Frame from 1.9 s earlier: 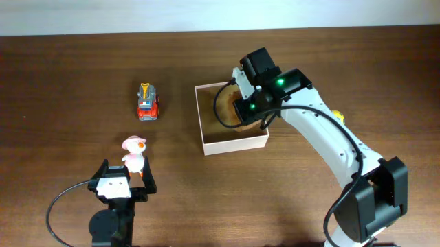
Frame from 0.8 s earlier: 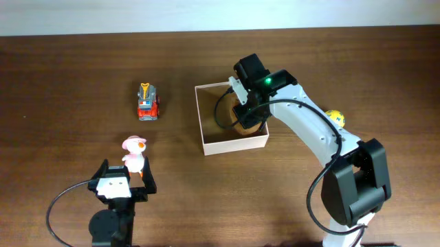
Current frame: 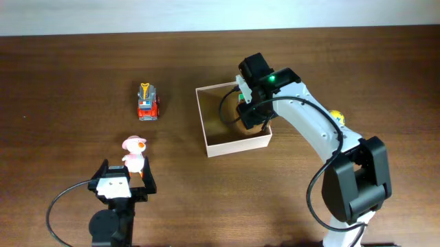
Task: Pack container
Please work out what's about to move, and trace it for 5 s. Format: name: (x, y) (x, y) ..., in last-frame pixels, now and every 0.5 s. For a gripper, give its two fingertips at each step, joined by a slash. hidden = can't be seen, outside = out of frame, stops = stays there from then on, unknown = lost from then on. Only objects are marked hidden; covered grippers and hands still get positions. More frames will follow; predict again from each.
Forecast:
brown plush animal: (250, 118) (245, 121) (245, 121) (245, 121) (245, 121) (243, 121) stops
robot's right gripper: (244, 123)/(261, 115) (238, 117)/(259, 107) (229, 109)/(233, 107) (223, 118)/(226, 117) (215, 108)/(218, 107) (212, 115)/(212, 115) (195, 104)/(195, 104) (223, 84)/(231, 84) (273, 61)/(306, 62) (333, 70)/(368, 77) (333, 70)/(368, 77)

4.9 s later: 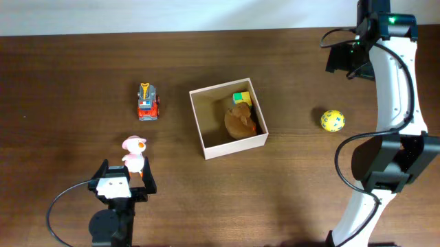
robot's left gripper: (108, 161)/(145, 158) (108, 161)/(145, 158) (105, 157)/(143, 154) (78, 132)/(124, 128) (76, 41)/(122, 39) (100, 47)/(139, 46) (126, 71)/(149, 71) (129, 81)/(155, 81) (134, 93)/(159, 93) (140, 100)/(165, 100) (140, 102)/(165, 102)

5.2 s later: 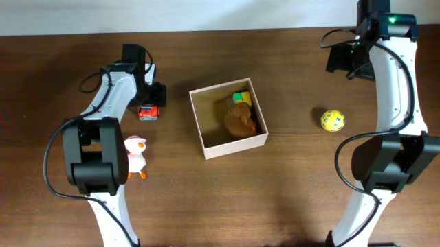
red and grey toy fire truck: (148, 102) (148, 102) (149, 101) (148, 90) (150, 71) (178, 85) (206, 98) (221, 106) (217, 106) (209, 102) (210, 102)
robot's left gripper: (141, 102)/(164, 102) (141, 106)/(165, 106) (144, 106)/(163, 106) (142, 93)/(160, 93) (143, 67)/(164, 65) (188, 85)/(210, 83) (219, 104)/(241, 105) (213, 108)/(235, 110) (209, 110)/(230, 111) (201, 110)/(221, 107) (204, 110)/(224, 106)

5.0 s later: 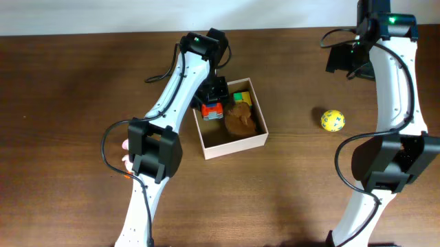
robot's left gripper: (204, 110)/(224, 106) (204, 113)/(224, 109) (202, 109)/(221, 106) (200, 101)/(221, 98) (205, 105)/(226, 104) (199, 103)/(220, 102) (196, 101)/(218, 100) (194, 101)/(218, 100) (195, 100)/(217, 100) (216, 98)/(222, 98) (227, 97)/(233, 97)

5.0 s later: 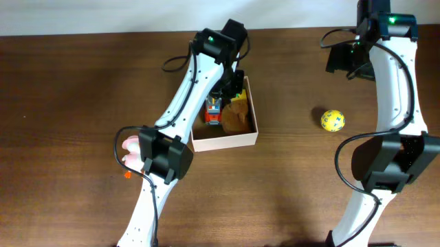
red and grey toy fire truck: (213, 108) (211, 108) (206, 108) (203, 108) (202, 108) (202, 108) (201, 108) (197, 110) stops
robot's left gripper: (227, 97)/(233, 97) (224, 104)/(230, 105) (215, 106)/(220, 107) (213, 106)/(217, 107) (224, 96)/(226, 96) (225, 93)/(225, 93) (216, 94)/(216, 94) (203, 96)/(203, 96) (209, 83)/(214, 84) (172, 50)/(206, 55) (123, 36)/(164, 39)

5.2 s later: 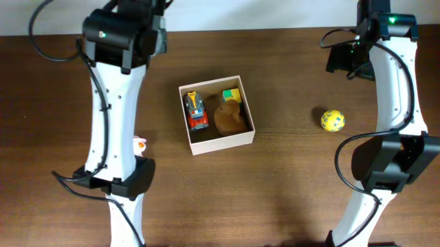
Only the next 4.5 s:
toy duck with pink hat: (135, 157) (135, 157) (135, 157) (135, 157) (135, 157) (134, 157) (135, 157) (137, 160) (136, 142) (137, 125)
robot's left gripper: (104, 36)/(146, 36) (64, 47)/(113, 42) (104, 97)/(141, 96) (125, 129)/(159, 129) (131, 144)/(160, 143) (127, 147)/(156, 145) (126, 156)/(155, 155) (136, 163)/(145, 162) (136, 149)/(144, 148) (133, 123)/(142, 121)

